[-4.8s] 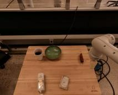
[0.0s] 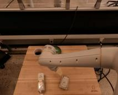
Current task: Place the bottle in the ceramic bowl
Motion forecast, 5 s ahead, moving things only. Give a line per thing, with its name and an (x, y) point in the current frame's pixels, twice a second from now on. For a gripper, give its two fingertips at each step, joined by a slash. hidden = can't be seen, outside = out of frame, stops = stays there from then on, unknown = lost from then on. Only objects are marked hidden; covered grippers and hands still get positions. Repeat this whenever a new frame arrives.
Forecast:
clear plastic bottle with white cap: (41, 84) (41, 84) (41, 84) (41, 84) (41, 84) (41, 84) (41, 84) (41, 84) (41, 84) (42, 83) (43, 76)
robot's right gripper: (60, 75)/(50, 66) (58, 78)/(47, 70) (53, 80)/(42, 73) (53, 81)/(41, 75) (51, 81)/(40, 75) (48, 81)/(35, 76) (47, 82)/(33, 79) (48, 84)/(34, 82) (47, 86)/(36, 84) (43, 84)/(39, 84) (44, 77)/(43, 77)

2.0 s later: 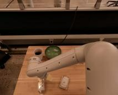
clear plastic bottle with white cap: (41, 84) (41, 84) (41, 84) (41, 84) (41, 84) (42, 83) (43, 76) (44, 66) (45, 58) (47, 53) (50, 52)
robot's right gripper: (51, 81)/(40, 75) (48, 81)/(35, 76) (47, 82)/(33, 79) (48, 84)/(34, 82) (47, 86)/(36, 84) (43, 84)/(39, 84) (44, 77)/(43, 77) (45, 67)/(44, 67) (45, 60)/(44, 59) (48, 54)/(47, 54) (52, 53)/(51, 52)

